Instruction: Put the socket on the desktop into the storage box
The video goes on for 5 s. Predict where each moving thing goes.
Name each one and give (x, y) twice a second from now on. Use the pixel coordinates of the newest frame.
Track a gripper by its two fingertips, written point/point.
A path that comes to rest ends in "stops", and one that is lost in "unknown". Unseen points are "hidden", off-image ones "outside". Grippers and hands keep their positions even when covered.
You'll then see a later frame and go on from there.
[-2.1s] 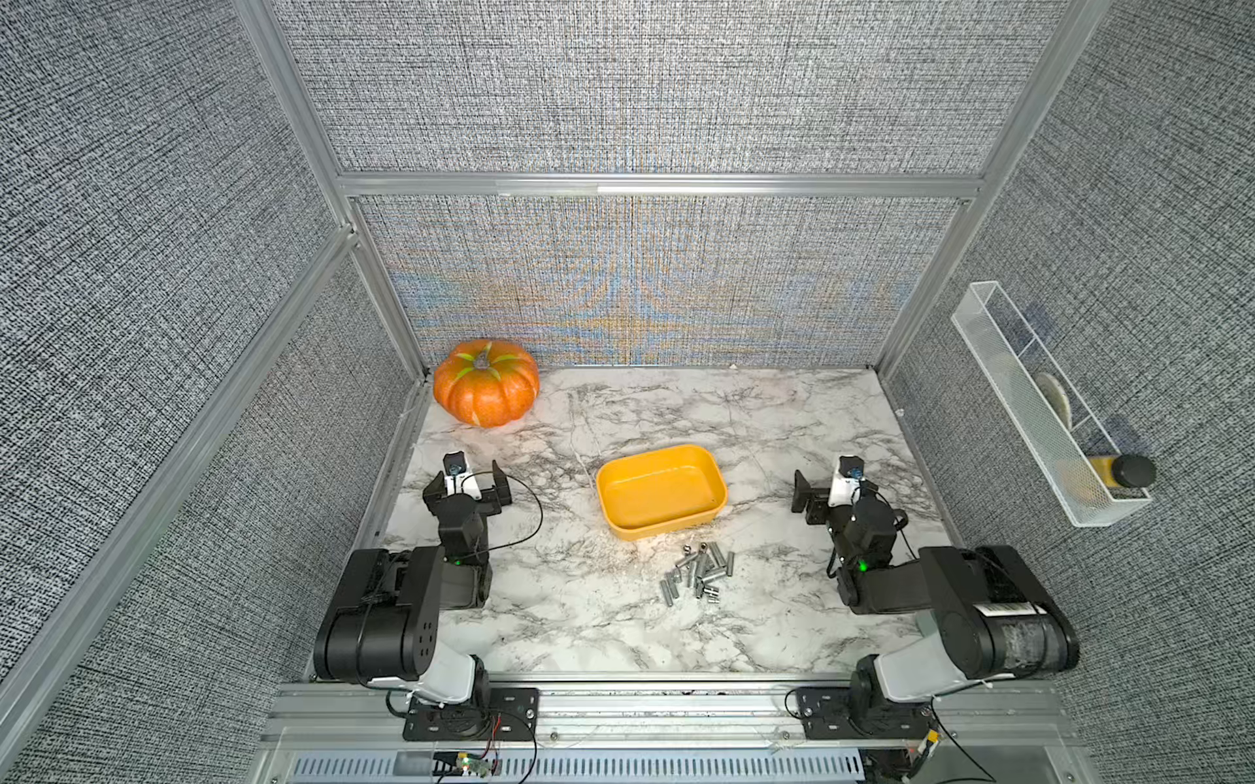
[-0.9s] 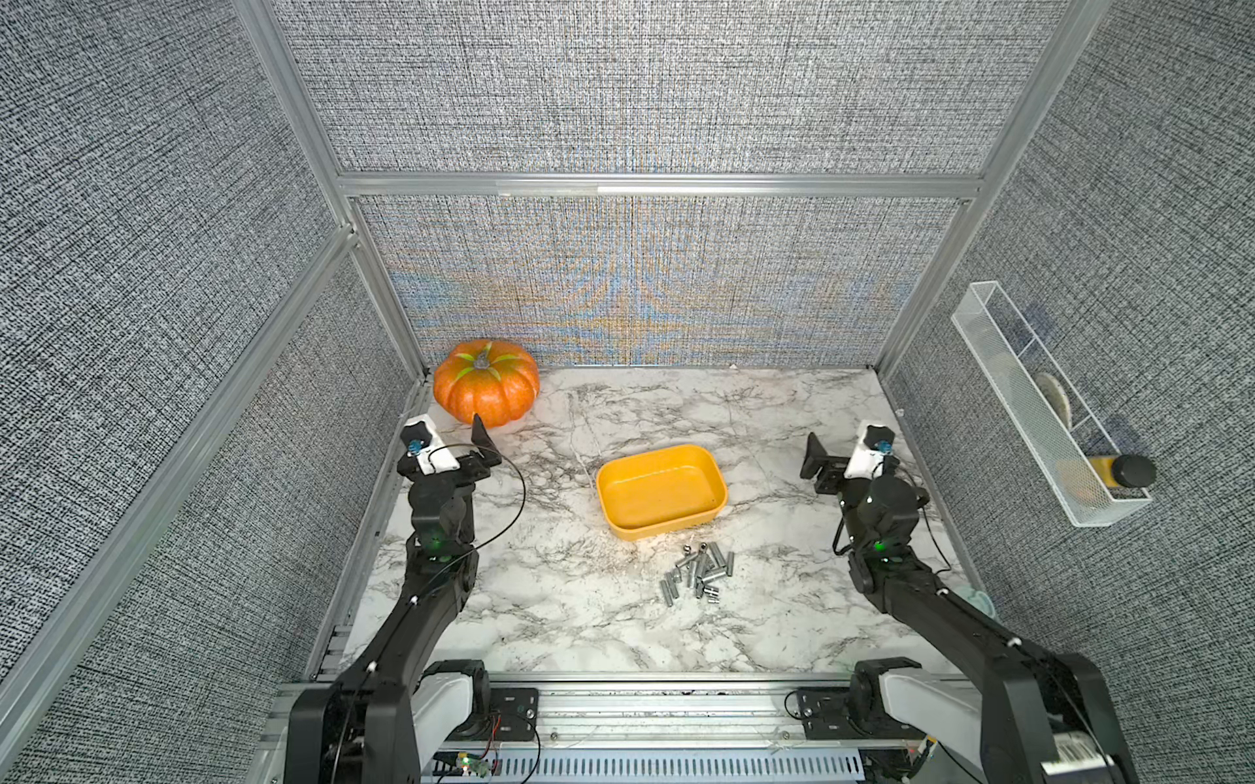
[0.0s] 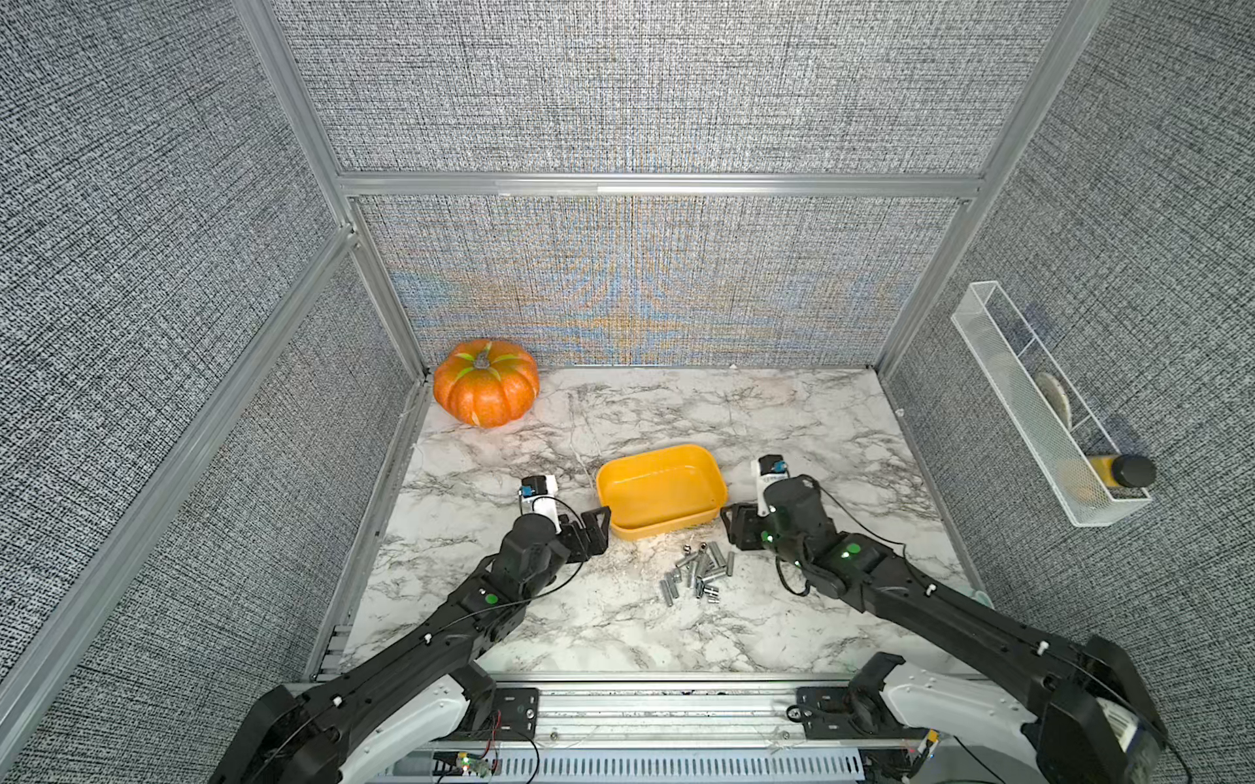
long silver socket: (730, 563) (730, 563) (730, 563) (730, 563) hidden hidden hidden hidden hidden hidden (669, 490)
robot's left gripper: (567, 516)/(607, 509) (593, 529)/(634, 532) (595, 535)/(637, 541) (607, 540)/(648, 546) (608, 540)/(648, 546) (607, 540)/(649, 546) (599, 536)/(642, 542) (581, 530)/(626, 533) stops
robot's right gripper: (722, 510)/(749, 510) (741, 567)/(751, 568) (729, 568)/(742, 570) (725, 567)/(737, 569) (729, 569)/(739, 571) (729, 564)/(739, 565) (739, 561)/(744, 562) (741, 484)/(746, 484) (669, 466)/(674, 465) (665, 476)/(675, 473) (691, 483)/(708, 479)

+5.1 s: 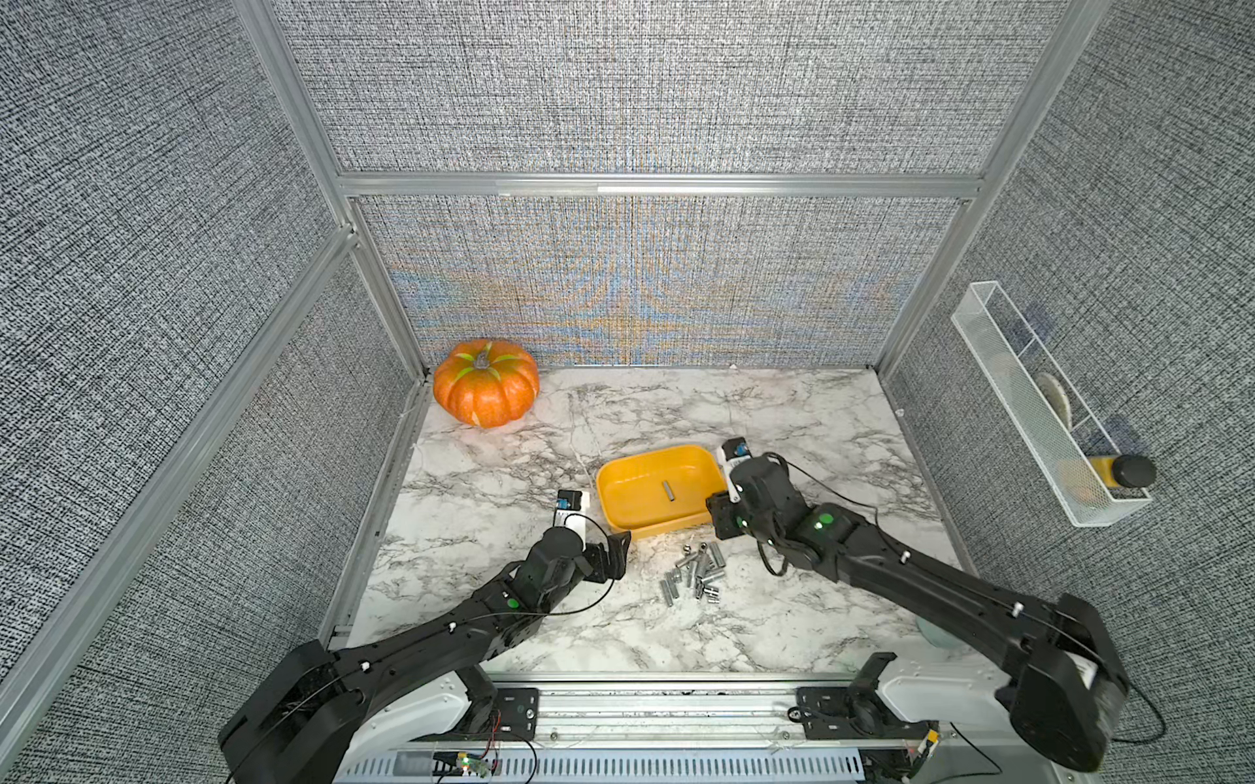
long silver socket: (669, 490) (669, 490) (669, 490) (669, 490) (669, 490) (669, 490) (669, 490) (678, 486) (695, 481) stops
long silver socket: (718, 555) (718, 555) hidden hidden hidden hidden hidden (655, 498) (651, 498) (643, 489) (637, 482)
robot's left gripper: (585, 530)/(629, 536) (607, 536)/(649, 547) (609, 538)/(650, 549) (612, 539)/(653, 551) (610, 537)/(652, 548) (592, 529)/(636, 536) (585, 529)/(629, 536) (581, 528)/(627, 533) (582, 529)/(627, 535) (596, 536)/(639, 544) (599, 537)/(641, 546)
robot's right gripper: (706, 501)/(723, 497) (716, 556)/(731, 554) (712, 549)/(725, 547) (713, 553)/(725, 552) (723, 546)/(729, 545) (752, 484)/(760, 484) (667, 450)/(674, 449) (662, 464)/(675, 462) (683, 481)/(706, 475) (704, 554)/(726, 550) (697, 547)/(716, 545)

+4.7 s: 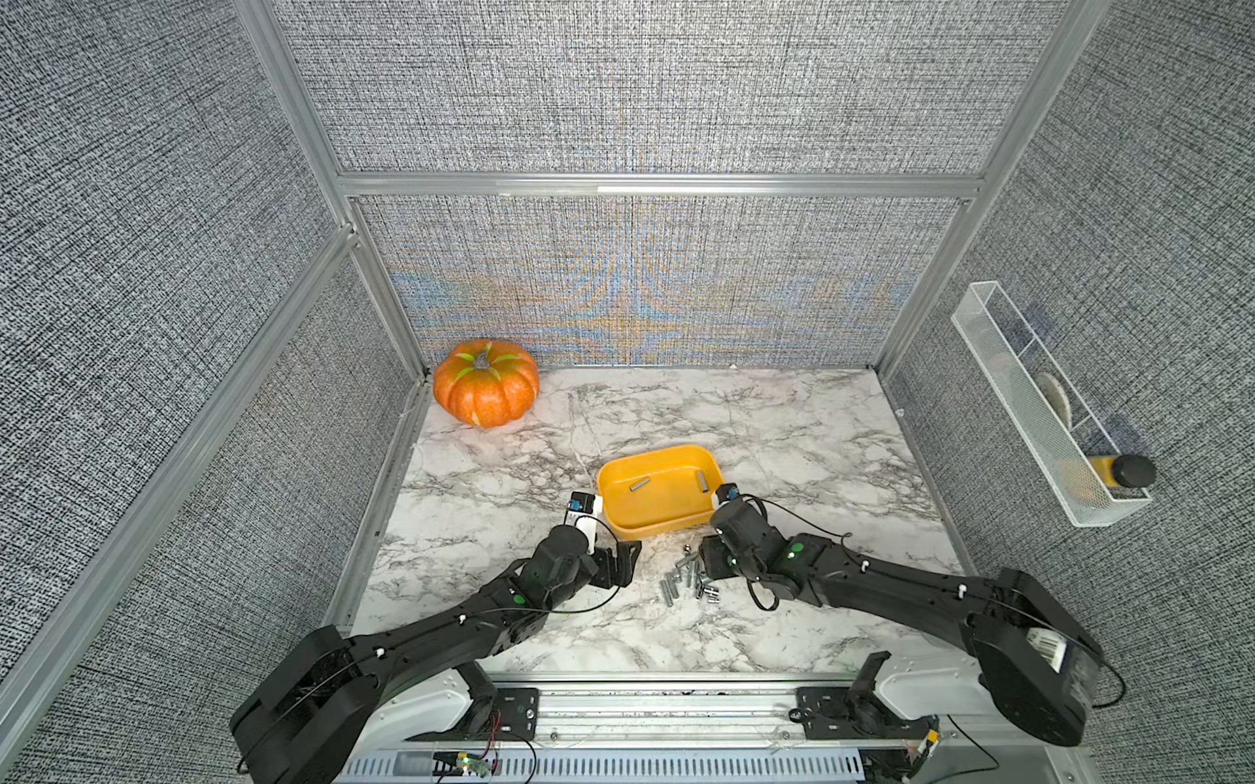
robot's right gripper: (700, 550)/(722, 547) (693, 544)/(710, 542) (695, 544)/(708, 543) (697, 543)/(706, 542) (702, 536)/(711, 535) (716, 511)/(725, 510) (676, 466)/(685, 464) (679, 473)/(700, 469) (709, 547)/(729, 544) (695, 549)/(714, 547) (694, 548)/(707, 546)

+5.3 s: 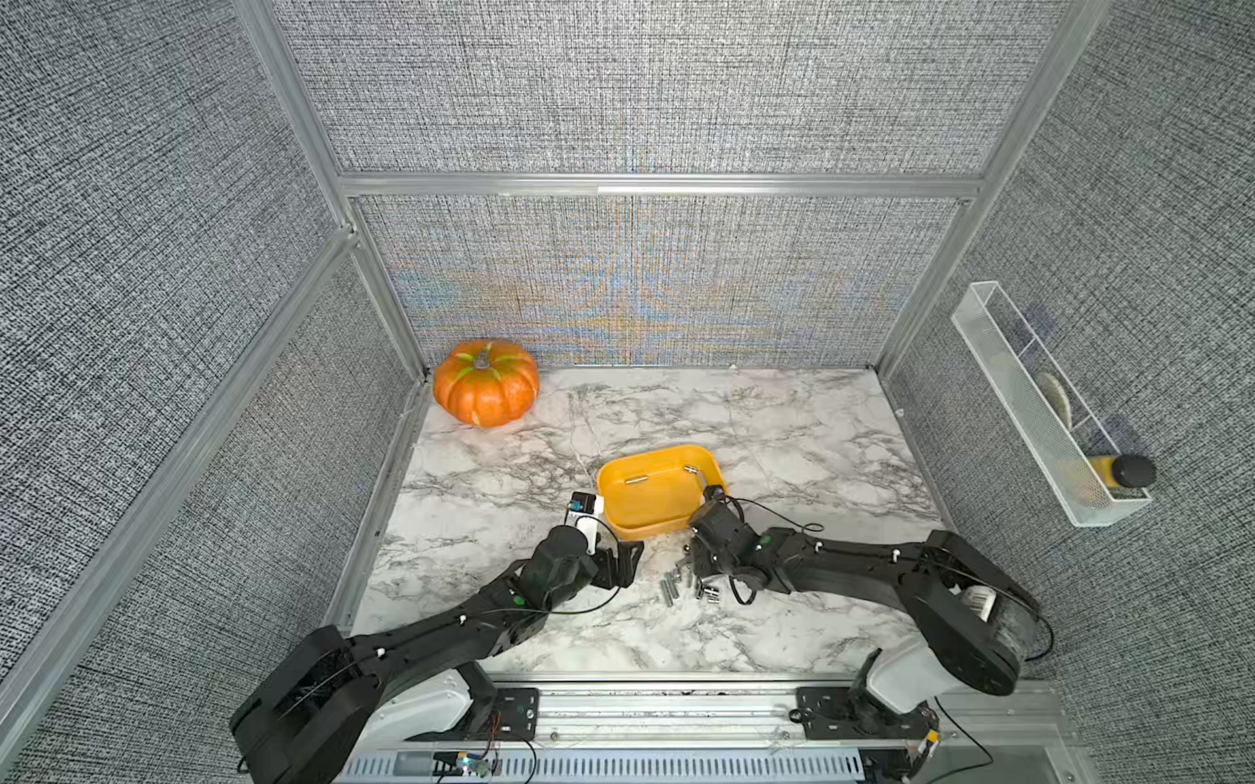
robot's right gripper: (698, 549)/(710, 548) (705, 546)/(712, 546) (733, 530)/(741, 530) (717, 469)/(725, 468) (675, 466)/(682, 465) (691, 484)/(710, 480) (711, 585)/(730, 580) (710, 609)/(729, 605) (707, 605)/(723, 602) (711, 602)/(720, 601) (721, 600)/(726, 599)

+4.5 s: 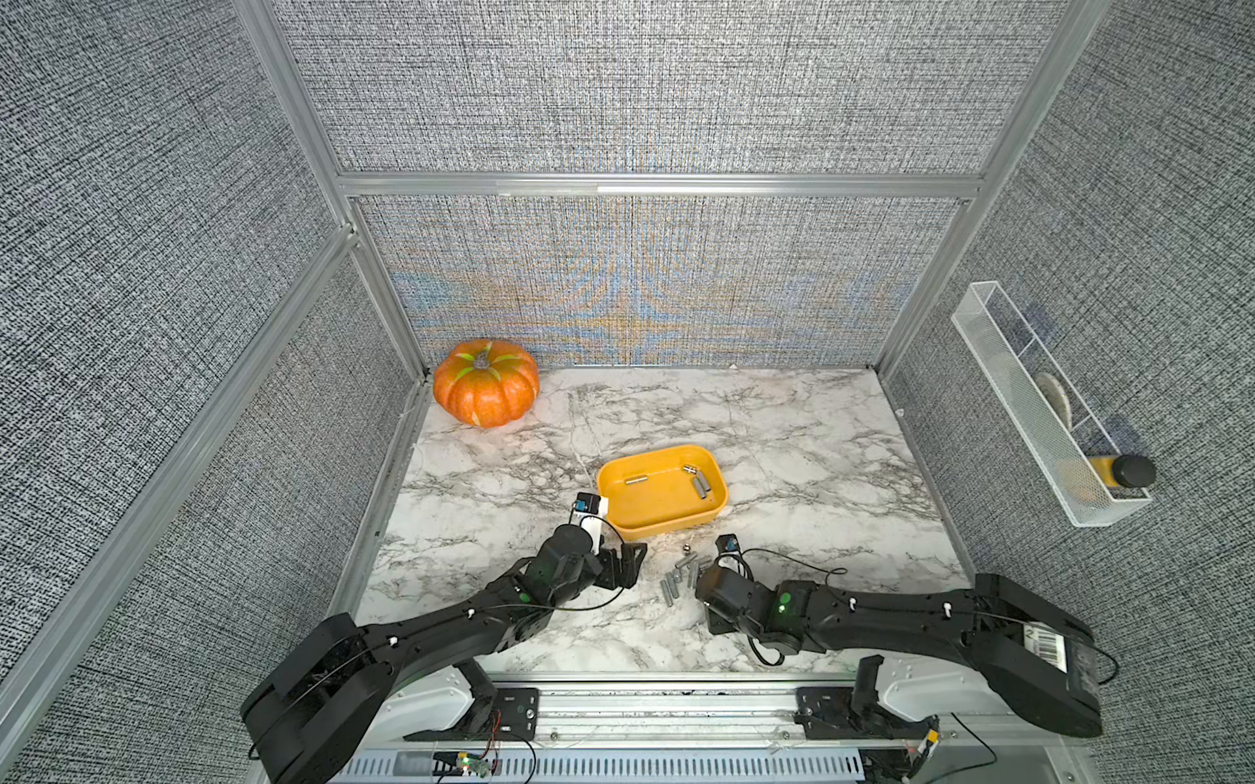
robot's left gripper: (604, 539)/(646, 548) (604, 539)/(646, 548) (596, 536)/(638, 543) (596, 535)/(638, 542) (596, 537)/(638, 544) (607, 539)/(646, 549) (622, 546)/(660, 557) (629, 549)/(667, 563) stops
robot's right gripper: (711, 602)/(720, 601) (721, 600)/(726, 599) (718, 493)/(722, 493) (666, 464)/(671, 463) (676, 479)/(692, 475) (701, 575)/(717, 569) (710, 598)/(728, 591) (710, 596)/(727, 590) (708, 597)/(724, 591) stops

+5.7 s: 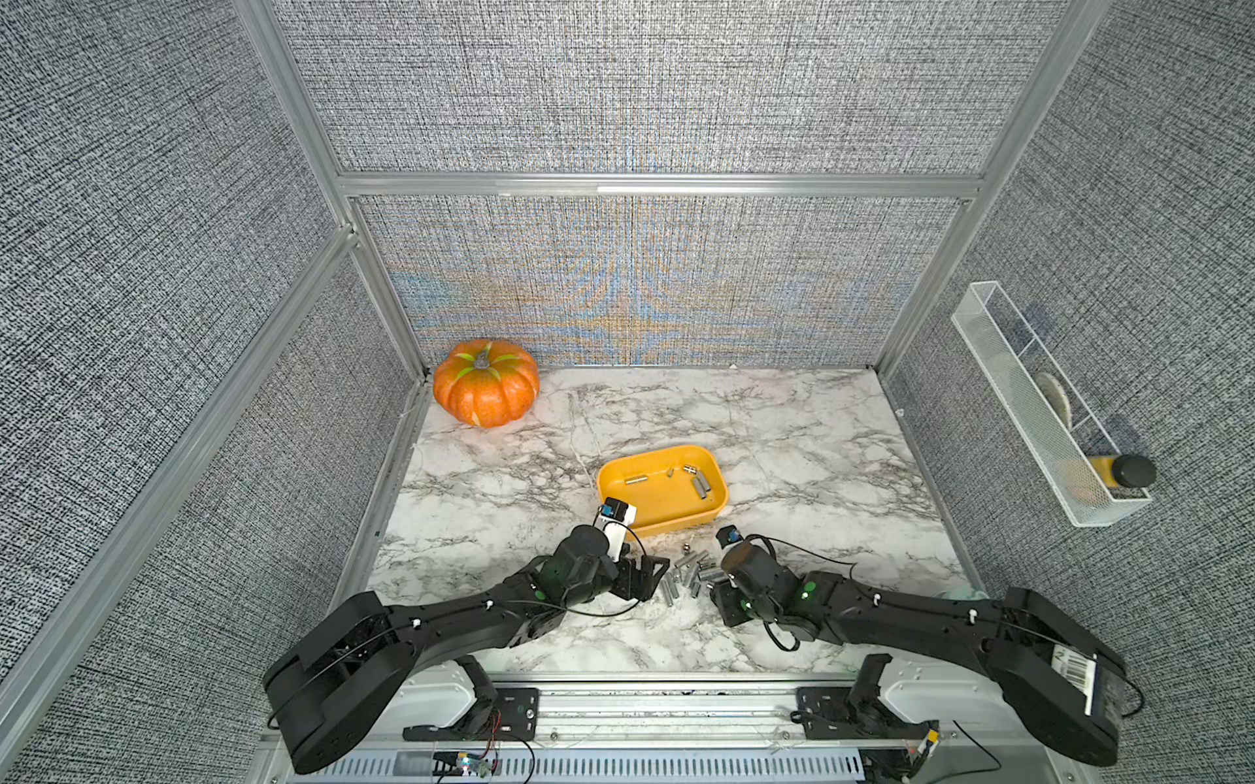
robot's right gripper: (711, 596)/(726, 591) (704, 591)/(720, 585) (710, 597)/(719, 594) (714, 541)/(722, 539) (667, 469)/(674, 468) (674, 479)/(696, 473) (698, 573)/(732, 563) (703, 587)/(739, 581) (704, 586)/(736, 580) (699, 583)/(729, 577) (700, 579)/(728, 573)

